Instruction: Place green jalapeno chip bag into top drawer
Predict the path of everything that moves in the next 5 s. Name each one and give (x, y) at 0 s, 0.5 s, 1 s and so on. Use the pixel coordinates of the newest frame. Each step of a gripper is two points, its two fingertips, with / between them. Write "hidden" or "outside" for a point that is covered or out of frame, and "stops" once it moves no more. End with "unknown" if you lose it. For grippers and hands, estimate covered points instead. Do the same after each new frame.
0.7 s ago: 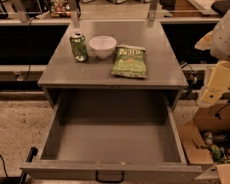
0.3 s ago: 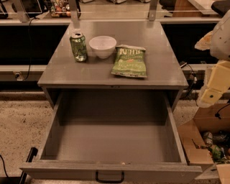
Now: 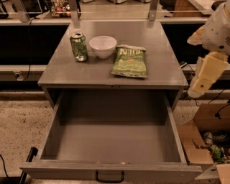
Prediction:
green jalapeno chip bag: (130, 61) (130, 61) (130, 61) (130, 61) (130, 61) (127, 62) (125, 63) (127, 65) (129, 67) (126, 79) (126, 85)
robot gripper with yellow fingers: (192, 96)/(188, 42) (165, 83)/(172, 39) (151, 80)/(161, 42) (142, 82)/(152, 48) (133, 84)/(144, 54) (134, 78)/(140, 60) (135, 73)/(136, 67) (138, 70)/(139, 65) (141, 67)/(141, 64) (141, 75)/(141, 72) (139, 86)/(140, 82)

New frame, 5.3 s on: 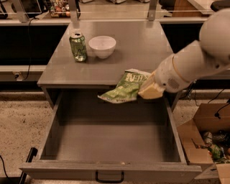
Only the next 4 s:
green jalapeno chip bag: (127, 87) (126, 94) (127, 100) (130, 114) (137, 137) (135, 137) (135, 137) (135, 139) (134, 143)
robot gripper with yellow fingers: (139, 93)/(140, 89) (137, 107)/(138, 103) (139, 114)/(140, 110) (142, 124)/(142, 119) (147, 134)/(145, 129) (146, 135)/(144, 130) (145, 135)/(143, 130) (147, 141)/(143, 126) (153, 155)/(140, 114)

